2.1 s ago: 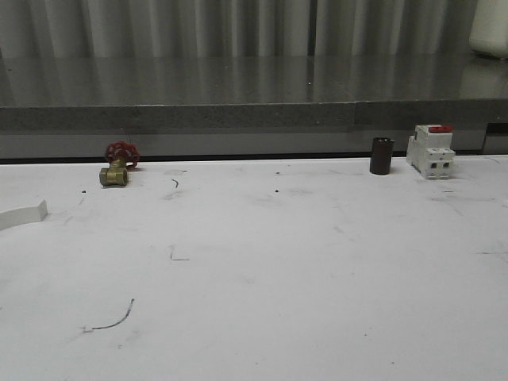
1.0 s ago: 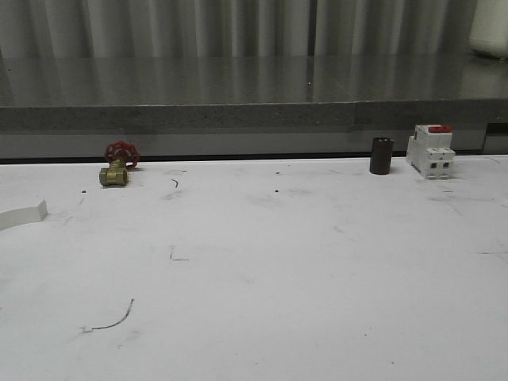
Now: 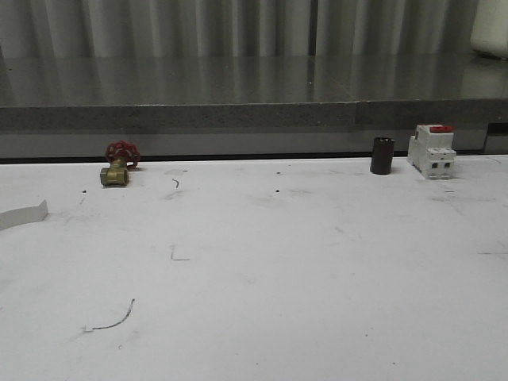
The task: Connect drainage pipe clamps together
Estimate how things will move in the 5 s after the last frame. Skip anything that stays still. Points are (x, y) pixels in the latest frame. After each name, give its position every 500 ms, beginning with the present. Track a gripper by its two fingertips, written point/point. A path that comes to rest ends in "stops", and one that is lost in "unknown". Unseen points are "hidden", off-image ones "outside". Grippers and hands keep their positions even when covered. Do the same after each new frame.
white half-ring pipe clamp: (19, 217) (19, 217) (19, 217) (19, 217) (19, 217) (19, 217) (19, 217) (21, 215) (58, 202) (172, 202) (177, 220)
robot's left gripper: outside outside outside outside outside outside outside outside outside/(12, 182) (149, 197)/(162, 195) (150, 202)/(163, 200)

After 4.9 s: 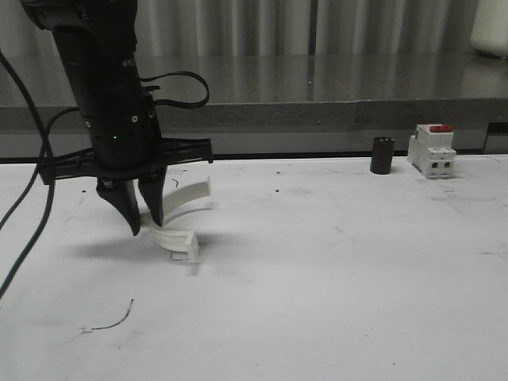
white half-ring pipe clamp: (175, 219) (183, 225) (186, 230) stops
robot's left gripper: (147, 204)/(160, 202) (158, 214)/(171, 212) (148, 220)/(189, 211) (125, 117)/(170, 115) outside outside outside stops

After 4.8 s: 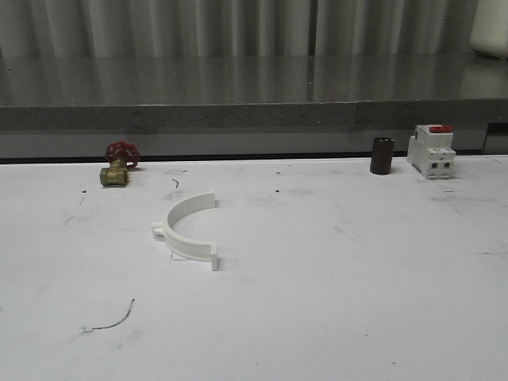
white half-ring pipe clamp: hidden hidden hidden hidden hidden hidden hidden hidden (365, 182) (283, 208) (255, 216)
robot's right gripper: outside outside outside outside outside outside outside outside (390, 186)/(412, 185) (295, 213)/(315, 213) (271, 219)/(290, 218)

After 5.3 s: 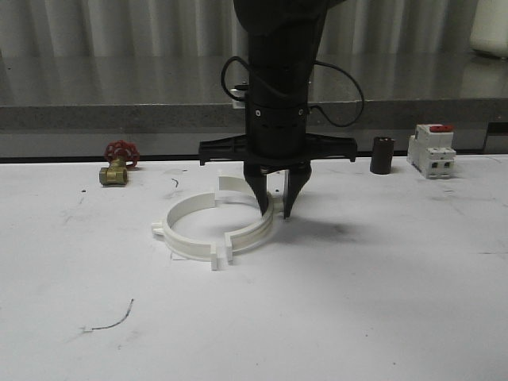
white half-ring pipe clamp: (249, 216) (247, 218) (245, 219) (244, 221) (243, 228) stops
robot's right gripper: (267, 214)/(286, 214) (264, 216)/(283, 216) (263, 218)/(282, 219) (262, 219)/(281, 220) (260, 231)/(279, 232) (260, 231)/(279, 232) (242, 226)/(285, 229) (249, 196)/(288, 198) (292, 136)/(292, 136) outside outside

